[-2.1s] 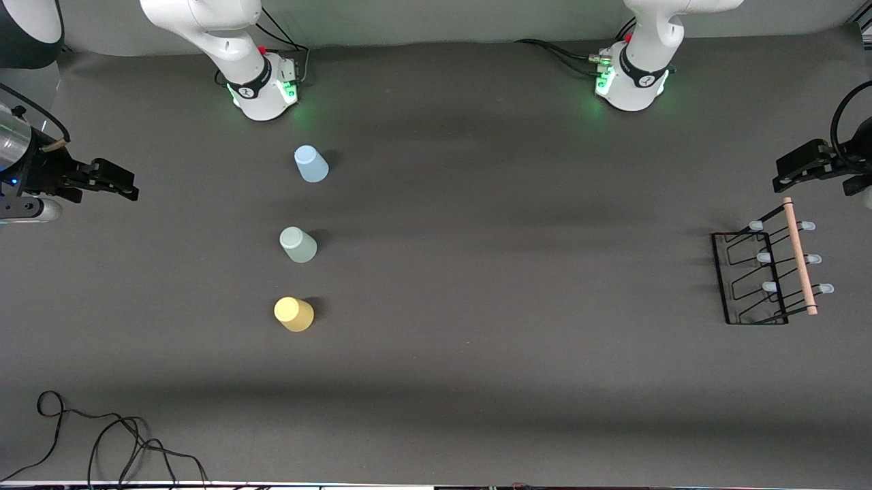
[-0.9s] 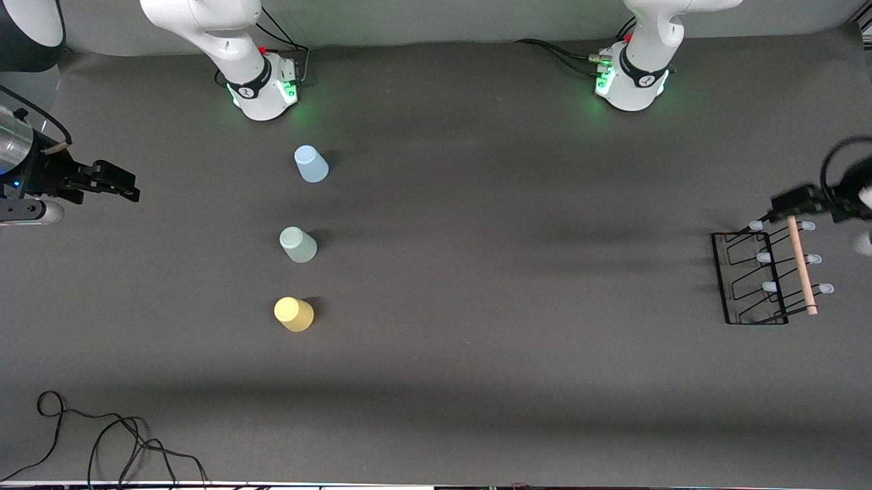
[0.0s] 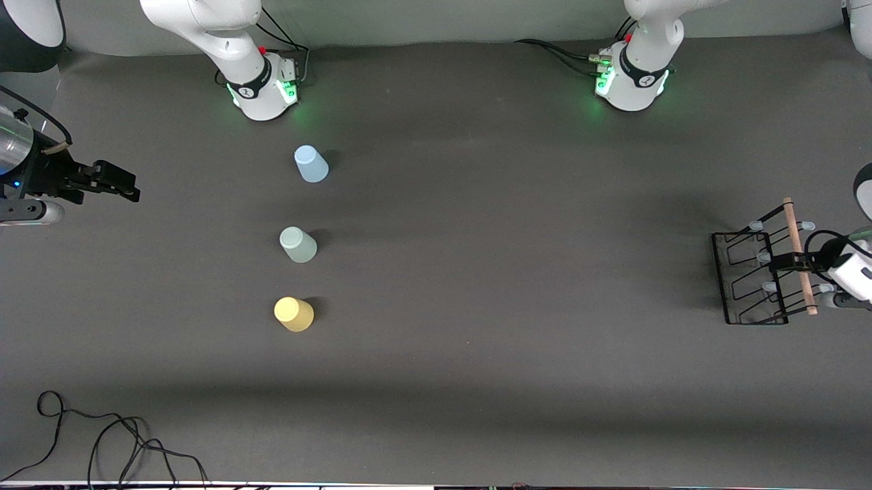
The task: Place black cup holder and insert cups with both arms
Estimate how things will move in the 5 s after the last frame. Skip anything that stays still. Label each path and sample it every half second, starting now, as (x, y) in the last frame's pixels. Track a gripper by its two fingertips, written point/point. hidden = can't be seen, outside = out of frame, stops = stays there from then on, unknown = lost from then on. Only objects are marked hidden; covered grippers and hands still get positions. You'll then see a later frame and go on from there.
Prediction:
black wire cup holder with wooden handle: (768, 267) (766, 259) (720, 253) (640, 245) (561, 237) (493, 229) (433, 222) (418, 220) stops
robot's left gripper: (774, 268)/(813, 269) (792, 253)/(800, 253) (786, 258)/(794, 259) (700, 258)/(708, 258) (581, 234)/(588, 234) (469, 219)/(476, 218) (422, 209)/(429, 209) (408, 212)/(415, 212) (400, 217)/(422, 217) (467, 217)/(516, 212) (615, 261)/(665, 251)
robot's right gripper: (84, 199)/(136, 197) (84, 199)/(136, 197) (84, 199)/(136, 197) (83, 199)/(135, 197) (83, 199)/(135, 197) (82, 199)/(134, 197) (82, 198)/(134, 197) (82, 198)/(134, 197) (85, 198)/(136, 197) (127, 203)/(173, 206) (217, 219)/(257, 226)

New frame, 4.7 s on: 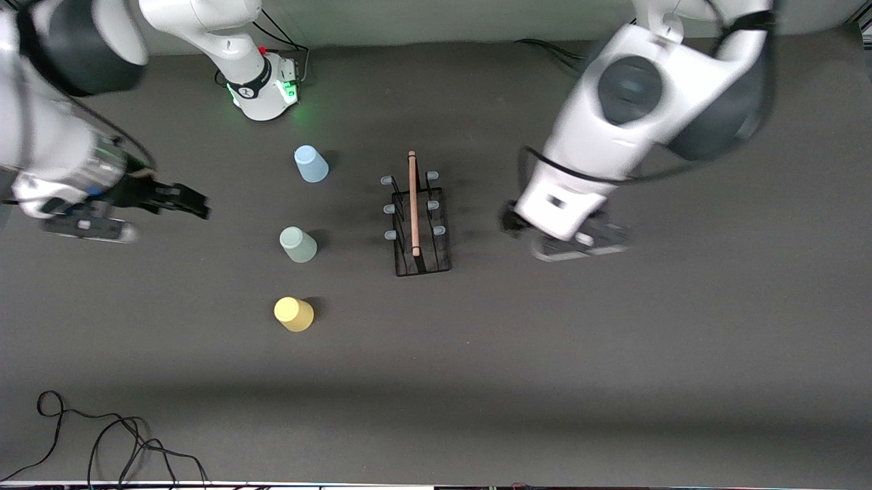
pale green cup: (298, 245) (298, 245) (298, 245) (298, 245) (296, 245) (293, 231) (332, 197) (360, 190) (387, 183) (392, 191) (392, 191)
robot's left gripper: (517, 234)/(567, 226) (658, 267)/(708, 256) (723, 246)/(777, 238) (746, 225)/(804, 223) (767, 199)/(826, 198) (764, 197)/(825, 199) (758, 197)/(817, 200) (758, 198)/(817, 200) (752, 198)/(811, 201) stops
robot's right gripper: (163, 210)/(207, 215) (234, 224)/(272, 230) (261, 229)/(296, 234) (279, 233)/(312, 238) (286, 236)/(309, 240) (272, 217)/(296, 222) (328, 176)/(352, 184) (365, 158)/(388, 167) (381, 166)/(402, 176) (375, 166)/(407, 181) (318, 205)/(354, 218)

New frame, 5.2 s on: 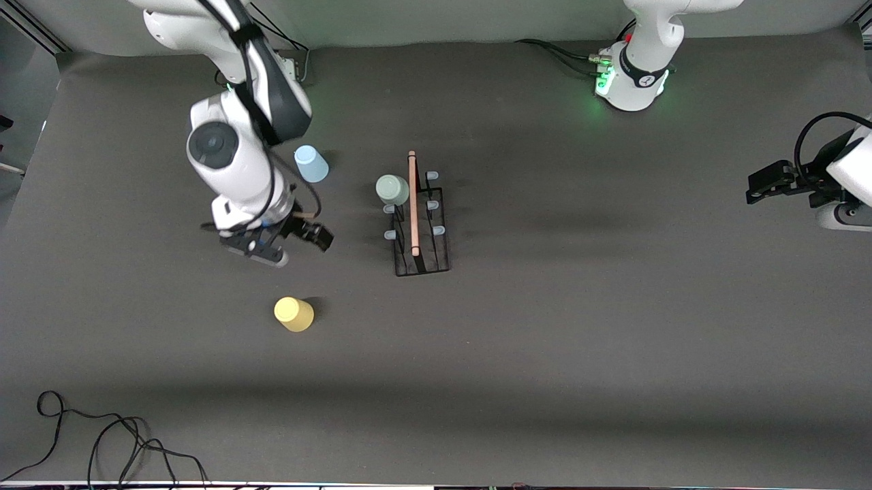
yellow cup: (294, 314) (294, 314) (294, 315) (293, 316) (293, 317) (321, 286) (383, 242) (391, 240) stops
robot's left gripper: (751, 198)/(810, 202) (751, 198)/(810, 202) (742, 198)/(801, 203) (732, 201)/(791, 207) (727, 213)/(785, 219) (730, 211)/(788, 217) (742, 189)/(803, 195) (751, 180)/(814, 186) stops
robot's right gripper: (288, 234)/(324, 246) (272, 282)/(305, 293) (271, 301)/(304, 312) (269, 306)/(300, 318) (279, 309)/(301, 318) (305, 280)/(329, 289) (373, 229)/(397, 240) (378, 229)/(402, 240) (361, 233)/(394, 249) (253, 215)/(294, 229) (134, 193)/(183, 199)

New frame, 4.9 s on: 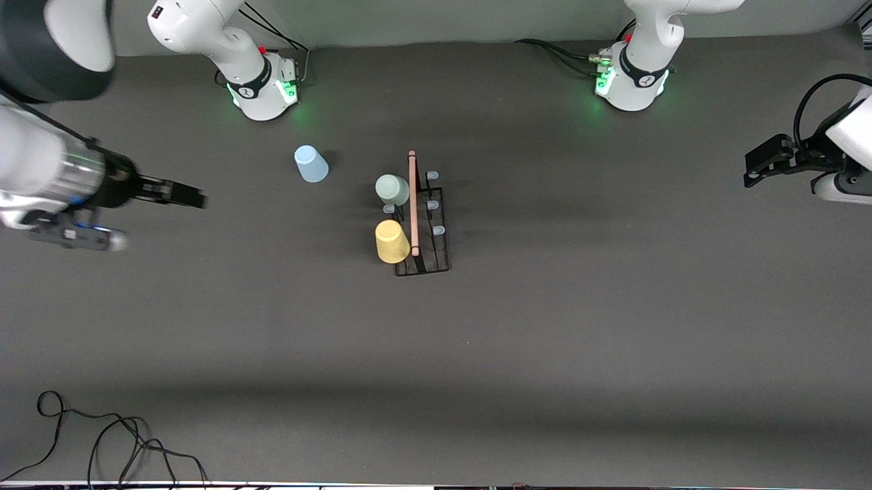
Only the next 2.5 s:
robot's right gripper: (160, 196)/(206, 203) (113, 190)/(165, 197) (116, 199)/(169, 204) (91, 198)/(145, 200) (85, 199)/(137, 198) (84, 199)/(138, 198)

